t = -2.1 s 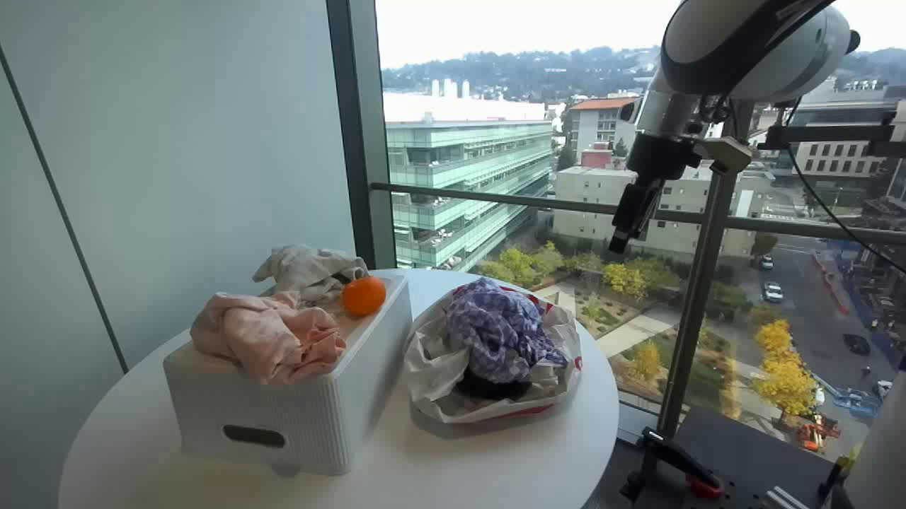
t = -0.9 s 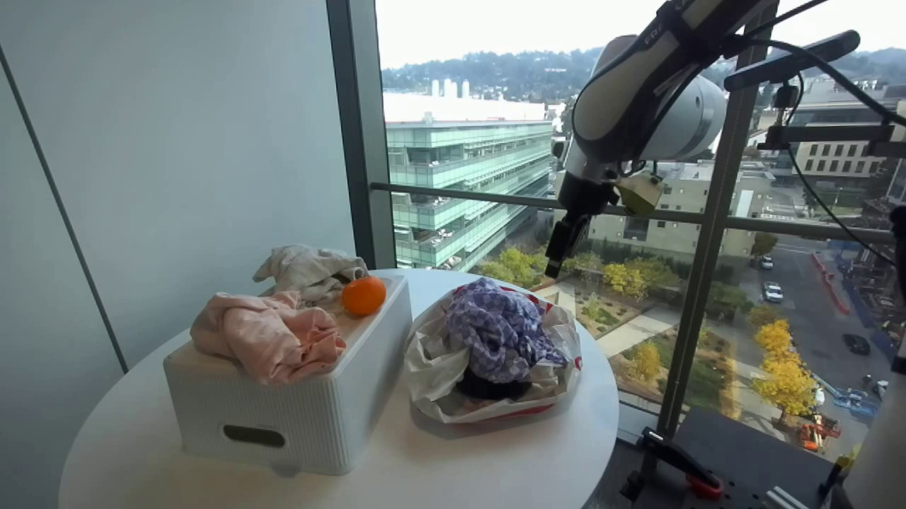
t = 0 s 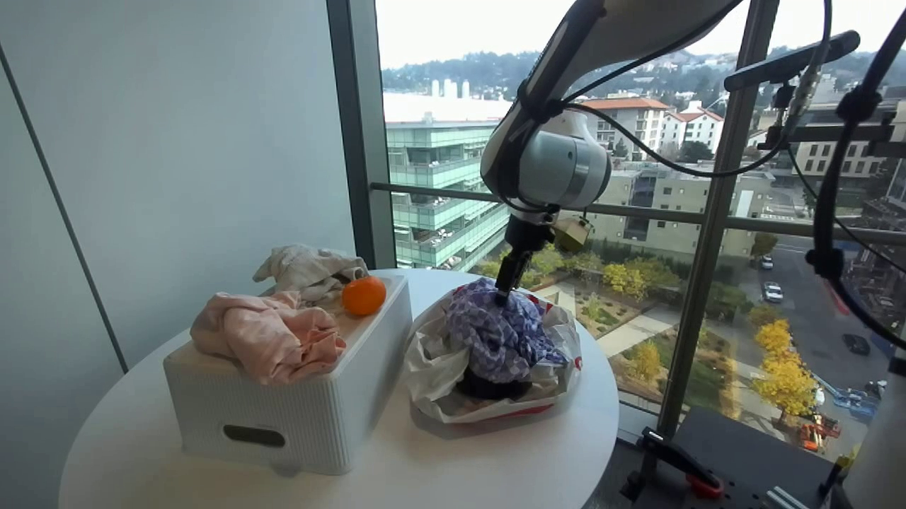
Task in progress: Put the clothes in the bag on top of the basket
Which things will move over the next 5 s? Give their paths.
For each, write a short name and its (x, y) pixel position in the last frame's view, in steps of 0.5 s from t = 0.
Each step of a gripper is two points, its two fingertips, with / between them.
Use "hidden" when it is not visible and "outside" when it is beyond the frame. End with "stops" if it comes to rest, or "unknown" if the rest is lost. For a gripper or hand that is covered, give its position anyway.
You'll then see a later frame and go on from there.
purple checkered garment: (501, 331) (502, 335) (502, 330) (492, 313) (472, 293) (381, 255) (334, 221) (328, 235) (323, 272) (320, 284) (320, 284)
gripper: (514, 287)/(502, 305) (507, 312)/(498, 328) (506, 322)/(501, 330) (498, 306)/(497, 308) (463, 243)/(462, 245) (383, 191)/(381, 194) (322, 131)/(320, 135) (336, 184)/(334, 187) (327, 219)/(320, 231) (330, 221)/(308, 248) (439, 227)/(415, 253)

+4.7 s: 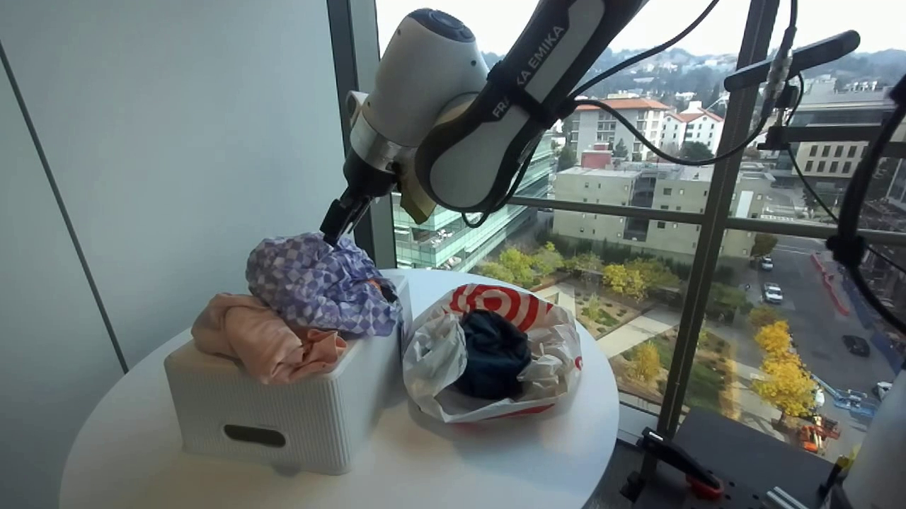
dark navy garment: (491, 356) (491, 356) (491, 356) (491, 356) (491, 356) (490, 356) (489, 356) (485, 351) (478, 330) (469, 280) (442, 205)
white and red plastic bag: (493, 355) (493, 355) (493, 355) (493, 355) (493, 355) (491, 356) (489, 356) (486, 354) (482, 347) (479, 338) (480, 339)
gripper: (357, 213)/(331, 242) (476, 252)/(454, 277) (528, 275)/(513, 297) (519, 304)/(508, 324) (500, 330)/(493, 351) (492, 343)/(485, 363) (487, 348)/(483, 360) (482, 352)/(481, 355) (477, 313)/(475, 315) (475, 242)/(473, 245) (451, 158)/(448, 162)

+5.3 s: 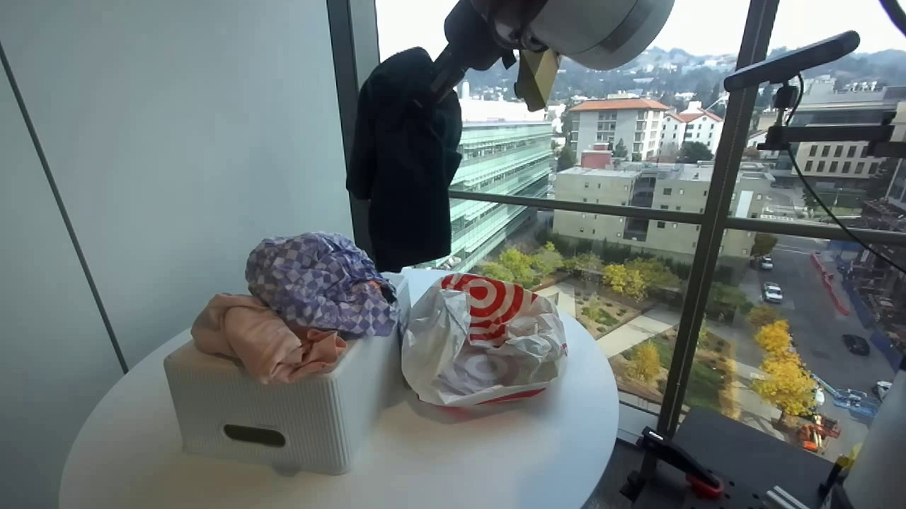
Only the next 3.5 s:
dark navy garment: (406, 157) (349, 155) (335, 191) (332, 215) (329, 238) (329, 259) (340, 267) (348, 273)
gripper: (413, 106)/(409, 111) (353, 98)/(350, 104) (338, 138)/(334, 144) (326, 188)/(323, 193) (336, 219)/(333, 225) (336, 220)/(322, 237) (351, 207)/(326, 227) (384, 218)/(359, 242)

